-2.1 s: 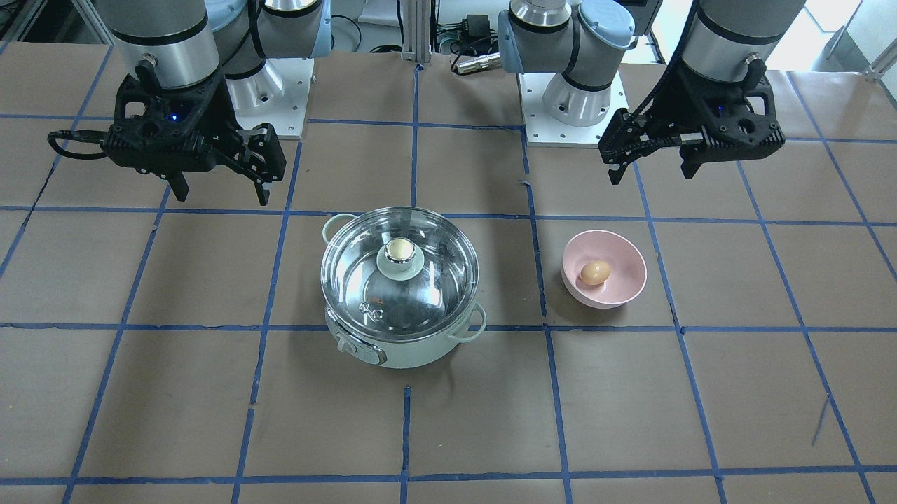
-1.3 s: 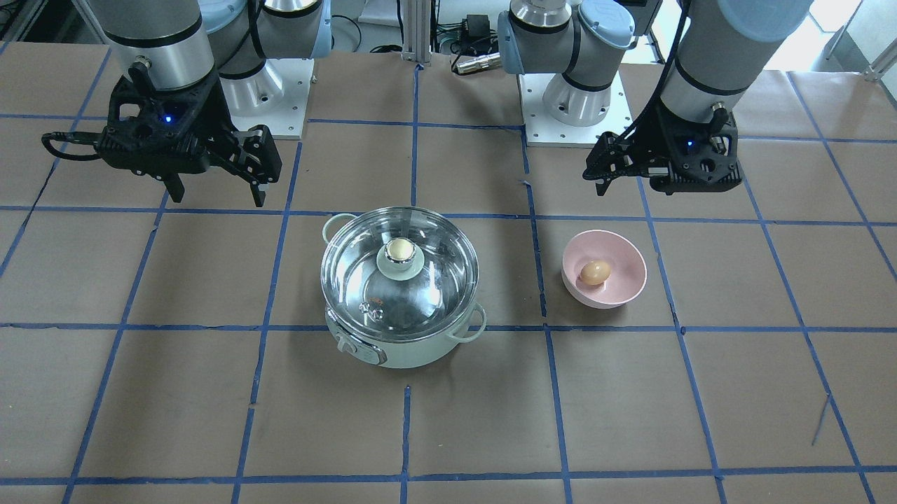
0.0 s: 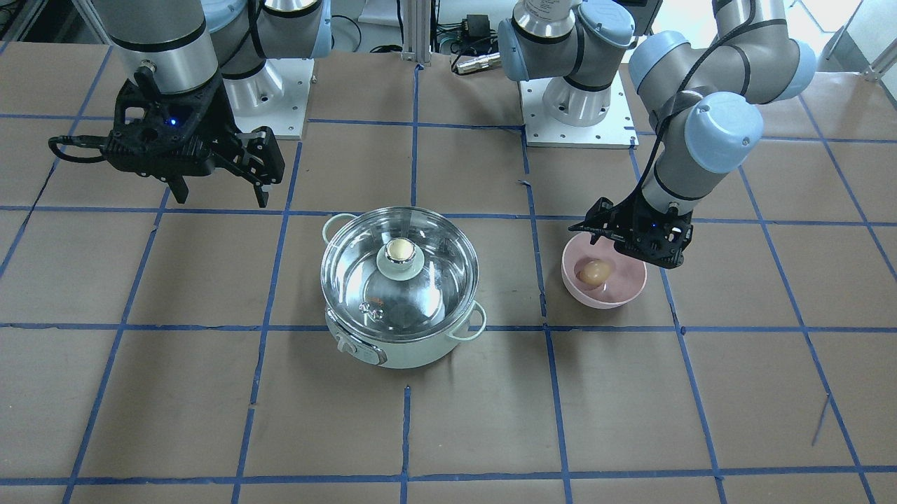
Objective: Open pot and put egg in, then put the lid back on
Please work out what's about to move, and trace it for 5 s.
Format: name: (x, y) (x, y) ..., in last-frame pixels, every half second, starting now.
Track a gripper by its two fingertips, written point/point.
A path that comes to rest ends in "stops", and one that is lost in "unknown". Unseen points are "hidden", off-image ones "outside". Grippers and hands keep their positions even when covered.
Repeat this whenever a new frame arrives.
robot's left gripper: (643, 256)/(593, 241) (634, 269)/(587, 250) (627, 270)/(583, 247) (621, 273)/(583, 243) (616, 278)/(582, 246) (611, 286)/(581, 250) (609, 291)/(582, 256) (607, 291)/(582, 259) (608, 289)/(583, 258) (607, 289)/(582, 259) (602, 285)/(586, 266)
robot's right gripper: (259, 204)/(184, 198) (260, 204)/(185, 199) (260, 204)/(185, 198) (260, 204)/(185, 198) (260, 204)/(185, 198) (260, 204)/(186, 199) (261, 204)/(187, 199) (263, 204)/(190, 199) (266, 204)/(192, 199) (273, 203)/(200, 199) (286, 201)/(213, 199)

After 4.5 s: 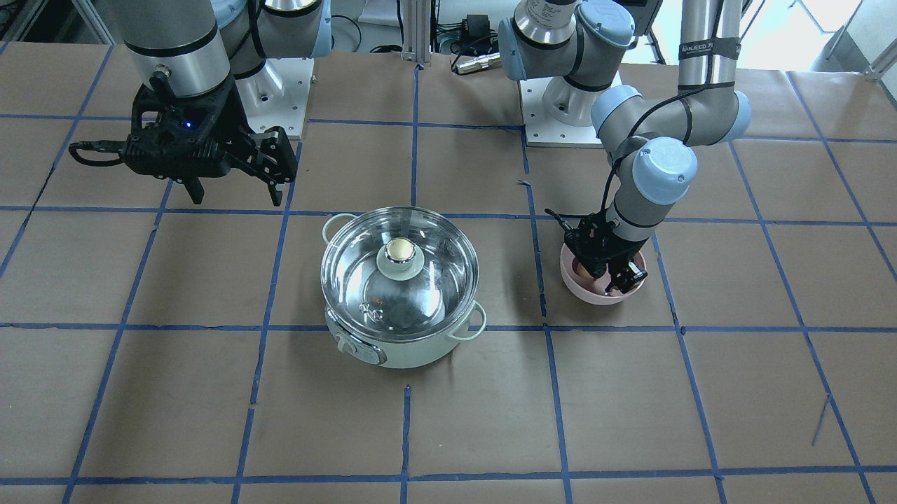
brown egg: (590, 273) (592, 275) (595, 276) (601, 278) (607, 280) (597, 274) (583, 266) (569, 259) (578, 238) (586, 225) (588, 224)
robot's left gripper: (607, 289)/(582, 259) (602, 285)/(586, 266) (606, 288)/(590, 270) (615, 291)/(597, 272) (622, 290)/(599, 272) (625, 288)/(597, 273) (604, 283)/(573, 274) (578, 269)/(546, 263) (591, 234)/(558, 230) (598, 229)/(565, 225) (599, 228)/(567, 224)
robot's right gripper: (273, 203)/(200, 199) (286, 201)/(213, 199) (297, 197)/(225, 197) (300, 198)/(229, 197) (297, 199)/(226, 198) (296, 196)/(224, 195) (297, 195)/(225, 194) (299, 195)/(227, 194) (336, 195)/(268, 193) (401, 209)/(337, 204) (429, 221)/(370, 215)

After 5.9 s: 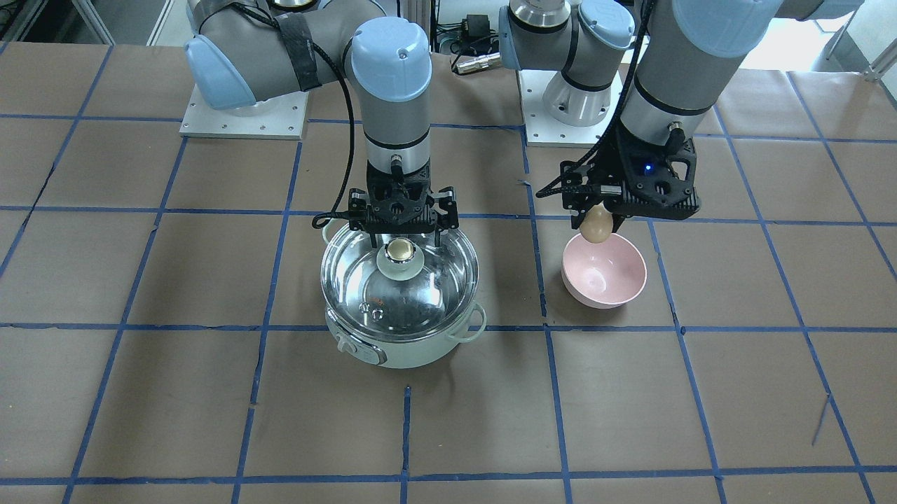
brown egg: (596, 223) (597, 221) (598, 220) (598, 219) (598, 218) (595, 220) (590, 222) (586, 224) (527, 241) (467, 259) (430, 274)
glass pot lid with knob: (399, 272) (399, 272) (399, 272) (398, 272) (398, 272) (388, 272) (376, 273) (363, 274) (318, 259) (272, 244) (238, 233)
robot's left gripper: (607, 228)/(574, 225) (609, 226)/(576, 223) (609, 226)/(577, 222) (609, 224)/(577, 221) (609, 224)/(576, 220) (609, 225)/(577, 221) (611, 226)/(578, 222) (598, 228)/(566, 224) (533, 235)/(502, 229) (460, 264)/(431, 258) (441, 277)/(413, 272)
robot's right gripper: (431, 245)/(374, 245) (415, 256)/(358, 255) (410, 259)/(355, 258) (416, 258)/(361, 257) (421, 256)/(367, 255) (416, 258)/(373, 257) (410, 257)/(378, 256) (384, 257)/(350, 254) (300, 253)/(264, 252) (269, 220)/(231, 219) (244, 212)/(206, 210)

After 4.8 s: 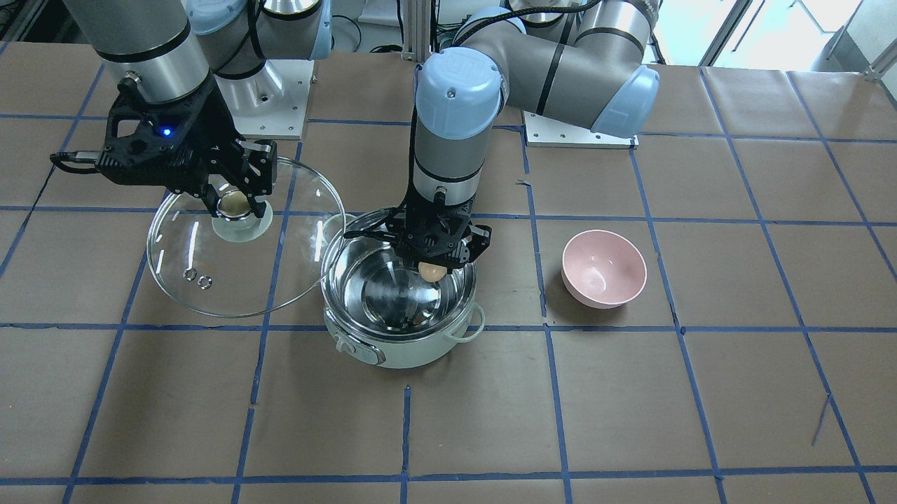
brown egg: (433, 269) (425, 280) (425, 290) (431, 299) (437, 309) stops
glass pot lid with knob: (247, 235) (228, 229) (222, 224) (224, 219) (226, 214) (283, 220) (354, 229) (390, 239) (394, 249) (399, 257) (400, 259)
robot's left gripper: (447, 269)/(418, 263) (440, 280)/(412, 276) (437, 292)/(410, 289) (445, 292)/(416, 290) (481, 285)/(421, 282) (582, 231)/(518, 227) (631, 168)/(562, 164) (656, 173)/(588, 171) (666, 172)/(598, 171) stops
robot's right gripper: (258, 213)/(220, 212) (232, 207)/(194, 205) (228, 201)/(189, 200) (230, 194)/(191, 193) (234, 191)/(195, 190) (284, 191)/(248, 191) (371, 205)/(337, 205) (406, 224)/(373, 226) (407, 233)/(375, 235) (410, 242)/(379, 243) (414, 244)/(383, 246)

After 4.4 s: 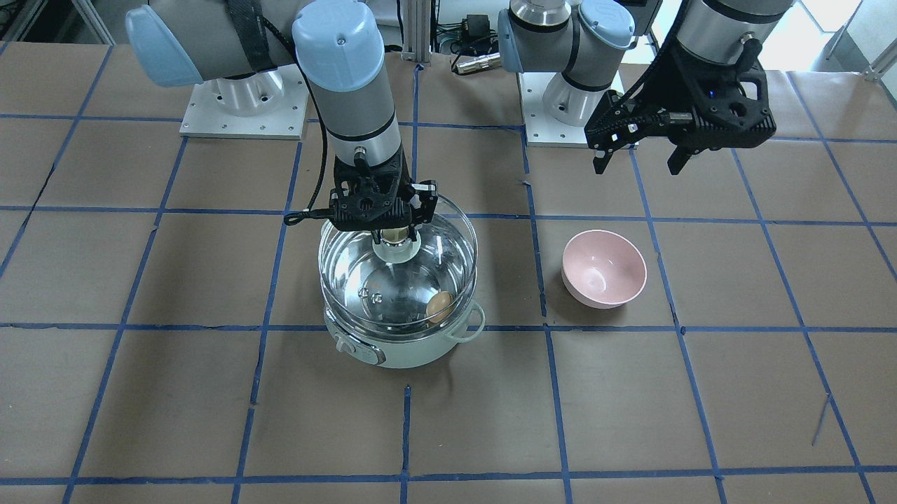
robot's right gripper: (409, 240)/(378, 241) (414, 244)/(382, 246) (414, 244)/(383, 246) (414, 243)/(382, 246) (412, 243)/(381, 246) (412, 245)/(381, 248) (414, 246)/(381, 250) (416, 246)/(378, 251) (390, 245)/(331, 247) (261, 224)/(196, 211) (212, 198)/(145, 179)

